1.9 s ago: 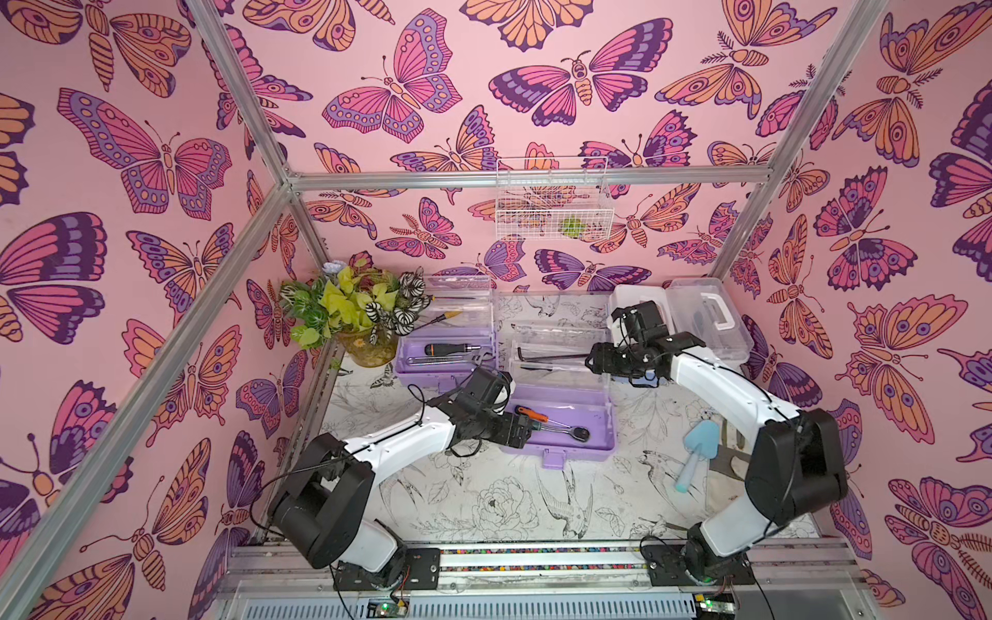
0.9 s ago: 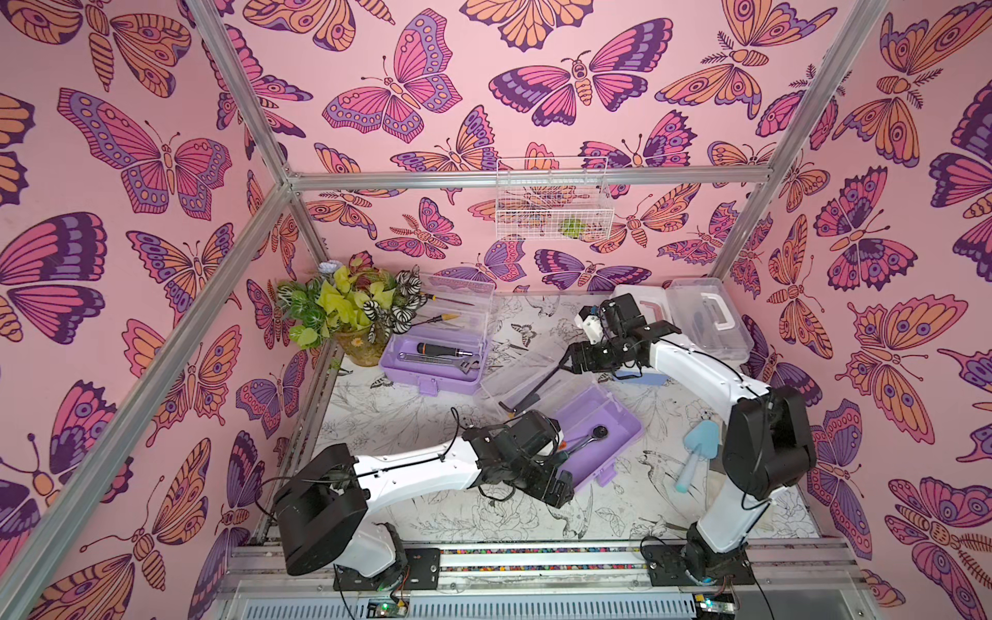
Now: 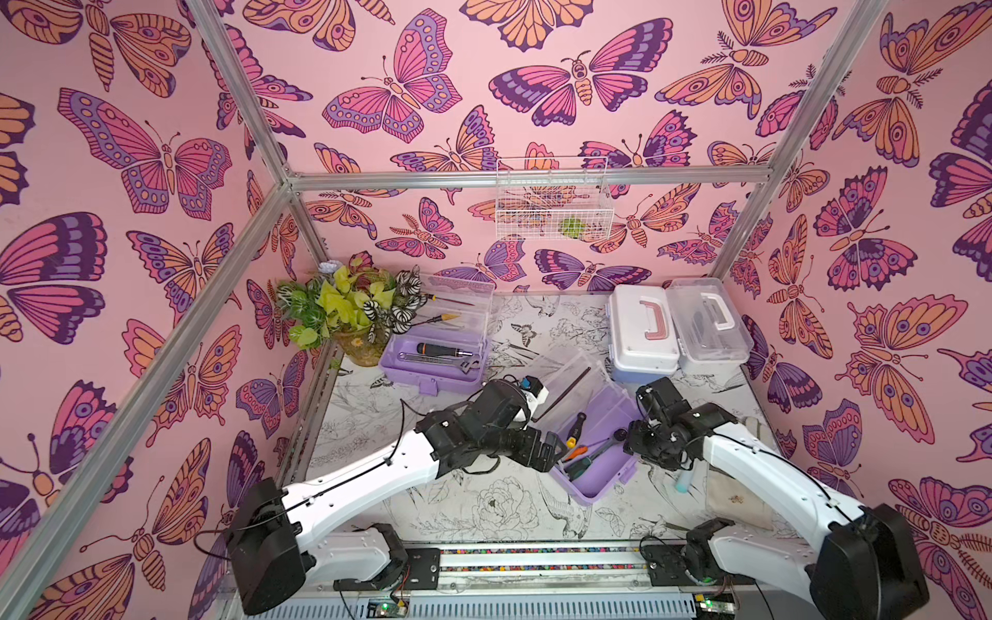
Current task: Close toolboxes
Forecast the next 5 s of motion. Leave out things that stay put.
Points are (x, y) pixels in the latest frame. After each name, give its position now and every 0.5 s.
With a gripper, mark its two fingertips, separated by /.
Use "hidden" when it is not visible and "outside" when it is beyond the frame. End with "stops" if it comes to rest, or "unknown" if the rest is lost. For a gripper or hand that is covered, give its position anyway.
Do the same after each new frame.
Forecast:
purple toolbox with clear lid: (580, 423) (574, 426) (562, 438) (556, 443) (555, 443) (555, 443) (555, 443) (551, 443) (542, 447) (541, 445) (537, 439)
robot's left gripper: (530, 435)/(565, 451) (490, 419)/(528, 427) (474, 425)/(508, 426) (456, 445)/(485, 436) (458, 450)/(479, 441) (464, 459)/(480, 450) (478, 459)/(486, 456) (475, 454)/(477, 453) (463, 454)/(466, 454) (464, 448)/(467, 448) (469, 428)/(472, 429)
robot's right gripper: (625, 447)/(650, 457) (630, 451)/(640, 454) (622, 439)/(626, 439) (612, 430)/(617, 430) (607, 419)/(624, 422) (614, 417)/(629, 421) (612, 419)/(626, 424) (621, 398)/(631, 400) (608, 410)/(613, 412) (603, 413)/(605, 414) (595, 407)/(597, 408)

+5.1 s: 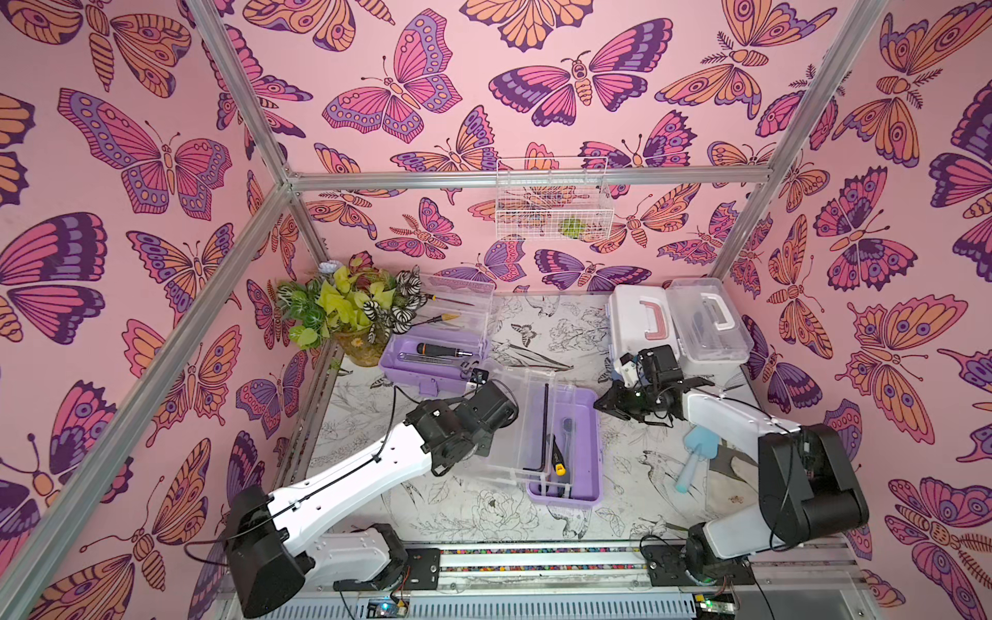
purple toolbox with clear lid: (536, 439) (536, 427) (544, 426) (547, 426) (548, 431) (549, 432) (548, 432) (543, 433) (518, 432) (505, 425) (503, 425)
robot's left gripper: (469, 425)/(472, 426) (479, 411)/(492, 417) (527, 405)/(549, 417) (550, 408)/(579, 428) (519, 404)/(552, 421) (517, 408)/(558, 425) (517, 411)/(557, 427) (509, 415)/(547, 422) (489, 414)/(520, 411) (474, 412)/(501, 406) (474, 412)/(500, 407)
robot's right gripper: (594, 406)/(595, 407) (577, 396)/(579, 397) (571, 394)/(574, 396) (571, 397)/(575, 399) (572, 398)/(577, 401) (584, 399)/(591, 402) (593, 400)/(606, 404) (595, 405)/(607, 408) (584, 424)/(593, 427) (561, 440)/(567, 442) (543, 443)/(549, 444)

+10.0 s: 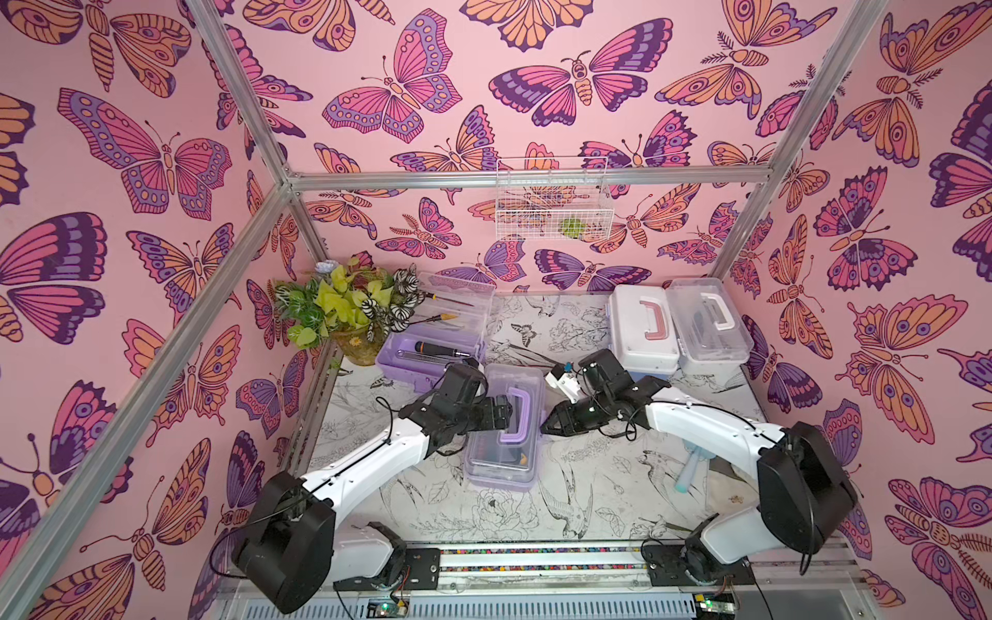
purple toolbox with clear lid: (507, 426) (507, 426) (506, 426) (505, 425) (503, 422) (506, 424) (513, 431) (522, 417) (545, 383) (567, 349) (578, 337)
robot's left gripper: (477, 413)/(512, 410) (478, 413)/(513, 411) (479, 414)/(512, 411) (480, 414)/(512, 412) (477, 409)/(508, 406) (479, 409)/(510, 406) (480, 381)/(519, 382) (454, 389)/(493, 392) (454, 395)/(492, 396) stops
robot's right gripper: (541, 430)/(548, 429) (542, 436)/(547, 435) (541, 437)/(546, 436) (539, 438)/(544, 438) (534, 433)/(538, 434) (537, 429)/(542, 429) (536, 419)/(556, 415) (527, 418)/(545, 415) (550, 398)/(565, 396) (579, 334)/(593, 333) (597, 315)/(613, 317)

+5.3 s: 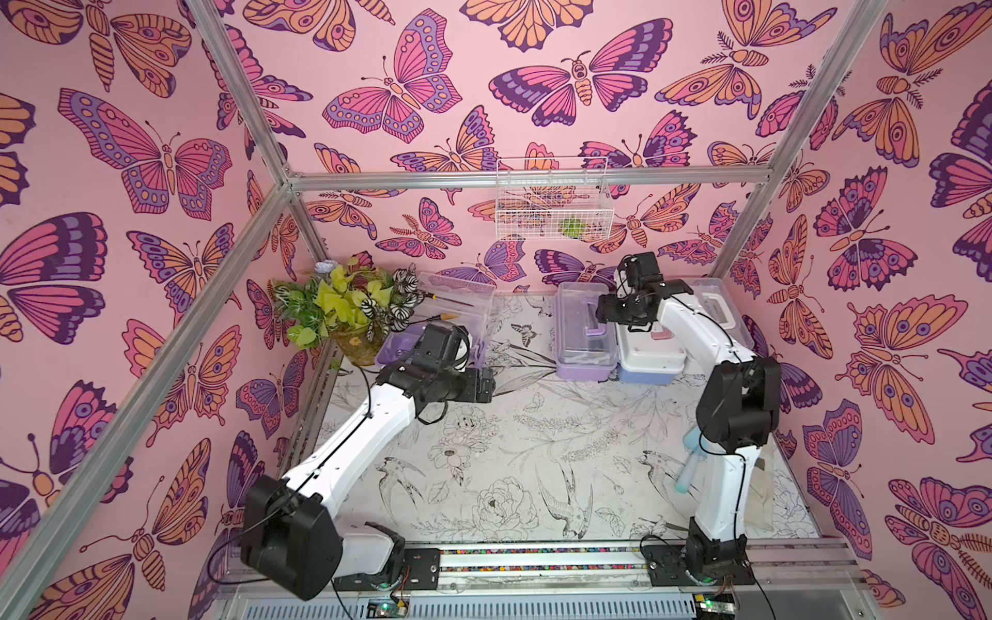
purple toolbox with clear lid and tray: (437, 335) (438, 336) (439, 338) (477, 375) (493, 388) (502, 392) (508, 395) (508, 395) (508, 395) (502, 395) (496, 395)
robot's left gripper: (456, 384)/(494, 386) (464, 367)/(493, 372) (474, 379)/(494, 383) (526, 423)/(548, 429) (570, 424)/(593, 425) (573, 414)/(604, 418) (498, 386)/(533, 390) (466, 418)/(502, 422) (460, 420)/(497, 422) (457, 415)/(495, 418) (447, 416)/(486, 418)
robot's right gripper: (596, 314)/(621, 316) (603, 353)/(629, 355) (603, 388)/(627, 392) (604, 423)/(625, 430) (608, 449)/(623, 457) (595, 443)/(610, 450) (564, 418)/(585, 426) (537, 415)/(560, 420) (567, 416)/(591, 420) (558, 426)/(579, 431) (558, 417)/(570, 419)

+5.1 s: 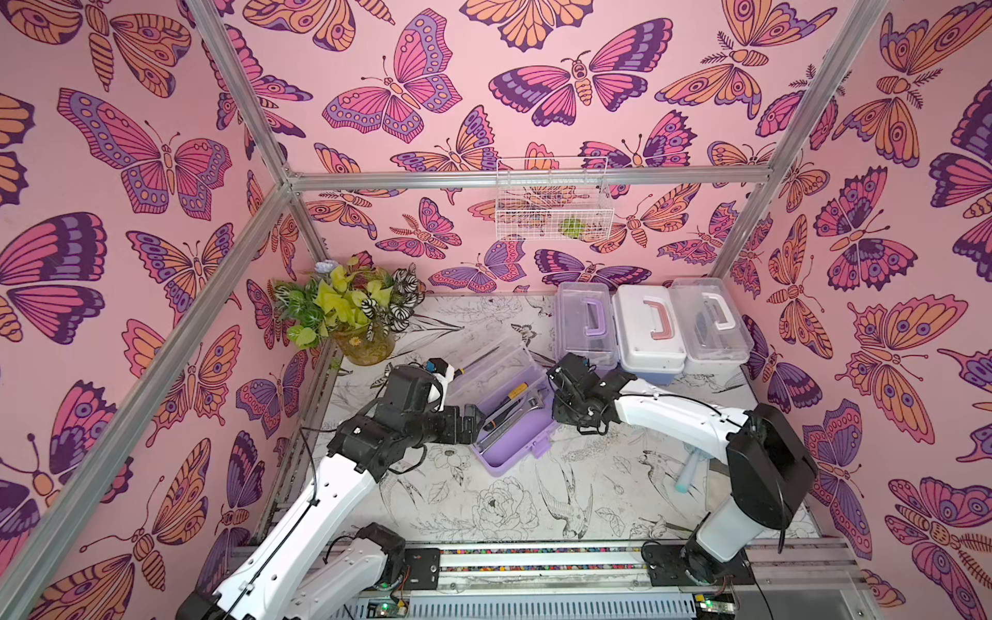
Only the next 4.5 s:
purple toolbox with clear lid and tray: (494, 395) (500, 401) (501, 401) (505, 406) (521, 417) (536, 429) (546, 436) (544, 436) stops
robot's left gripper: (445, 416)/(484, 418) (438, 416)/(477, 416) (434, 411)/(474, 410) (429, 409)/(469, 407) (427, 412)/(467, 409) (431, 435)/(463, 429) (454, 443)/(473, 437) (468, 442)/(476, 439) (469, 441)/(471, 440) (458, 426)/(460, 425)
robot's right gripper: (560, 413)/(570, 414) (586, 401)/(598, 402) (560, 420)/(584, 424) (555, 430)/(571, 432) (584, 420)/(588, 420) (610, 425)/(614, 426) (609, 426)/(613, 426) (607, 426)/(611, 426) (605, 426)/(609, 426) (586, 427)/(590, 428)

